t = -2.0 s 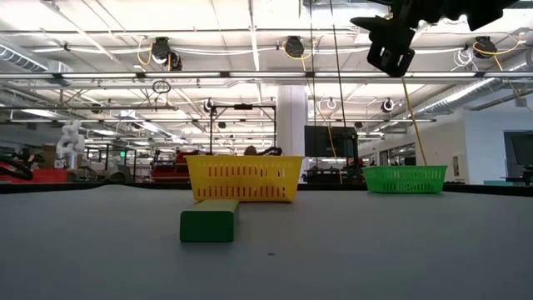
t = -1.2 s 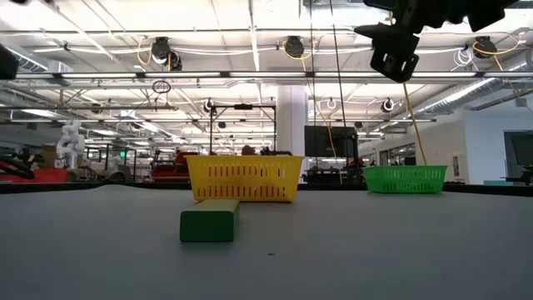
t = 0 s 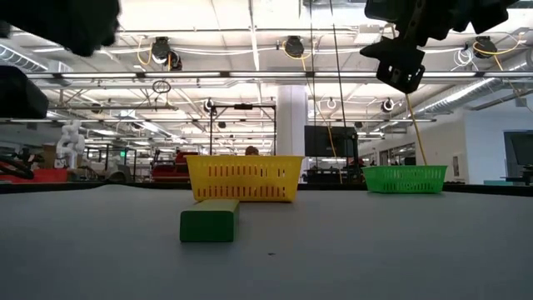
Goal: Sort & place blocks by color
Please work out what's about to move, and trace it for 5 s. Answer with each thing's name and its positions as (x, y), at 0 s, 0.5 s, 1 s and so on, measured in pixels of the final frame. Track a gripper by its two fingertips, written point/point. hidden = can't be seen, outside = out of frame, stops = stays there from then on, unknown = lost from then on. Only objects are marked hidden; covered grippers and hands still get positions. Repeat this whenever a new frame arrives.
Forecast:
robot's left gripper: outside outside outside outside outside outside outside (287, 5)/outside (253, 62)/(269, 54) (250, 66)/(262, 63) (257, 63)/(268, 58)
robot's right gripper: (368, 4)/(360, 46) outside outside outside outside outside outside outside outside outside outside

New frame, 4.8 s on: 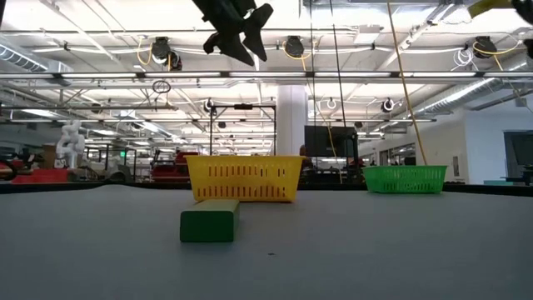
green block: (209, 220) (209, 220) (209, 220) (209, 220) (209, 220) (209, 220) (209, 220) (191, 220) (281, 159) (326, 53) (341, 16)
robot's left gripper: (256, 63)/(267, 59) (258, 64)/(269, 59) (271, 58)/(280, 44) (239, 61)/(255, 38) (226, 31)/outside (190, 129)/(243, 104) (195, 194)/(244, 182) (188, 216)/(234, 208) (268, 192)/(292, 181) (311, 49)/(321, 38) (337, 12)/outside
robot's right gripper: outside outside outside outside/(477, 38) outside outside/(396, 5) outside outside outside/(415, 7) outside outside/(345, 24)

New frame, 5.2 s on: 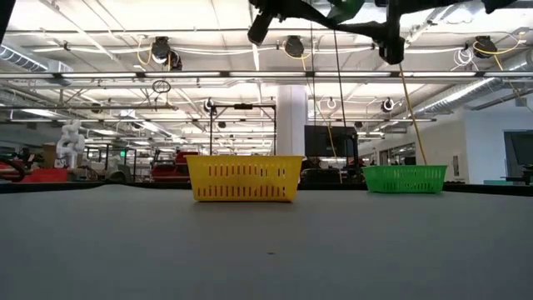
green block: (346, 8) (345, 11) (347, 9) (355, 21) (370, 58) (384, 95) (394, 135) (395, 179) (395, 185) stops
robot's left gripper: (334, 19)/(340, 7) (335, 20)/(341, 7) (336, 19)/(341, 7) (338, 15)/(344, 2) (338, 20)/outside outside outside outside outside outside outside
robot's right gripper: outside/(334, 23) outside/(341, 12) outside/(348, 20) (340, 0)/(341, 26) (339, 25)/(339, 31) (362, 86)/(364, 89) (398, 114)/(401, 116) (401, 117)/(411, 121) (379, 103)/(392, 114) (403, 23)/(403, 46) outside/(513, 11)

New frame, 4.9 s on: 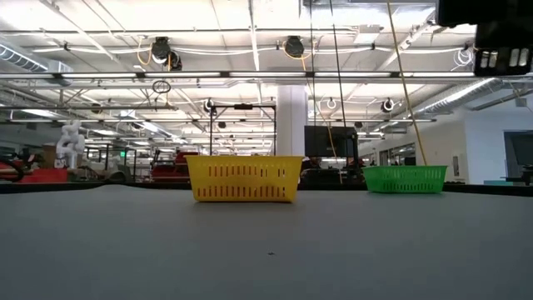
robot's right gripper: outside/(494, 12) outside outside outside outside outside outside outside outside outside outside

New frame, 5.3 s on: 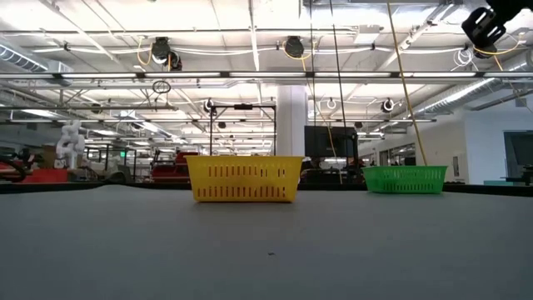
robot's left gripper: outside outside (144, 45)/(144, 45) (137, 57)/(137, 57) (140, 58)/(140, 58) (141, 61)/(141, 61) (144, 67)/(144, 67) (143, 89)/(143, 89) (145, 62)/(145, 62) stops
robot's right gripper: outside outside (472, 31)/(472, 31) (461, 39)/(461, 39) (447, 49)/(447, 49) (434, 68)/(434, 68) (426, 77)/(426, 77) (425, 102)/(425, 102) (418, 77)/(418, 77) stops

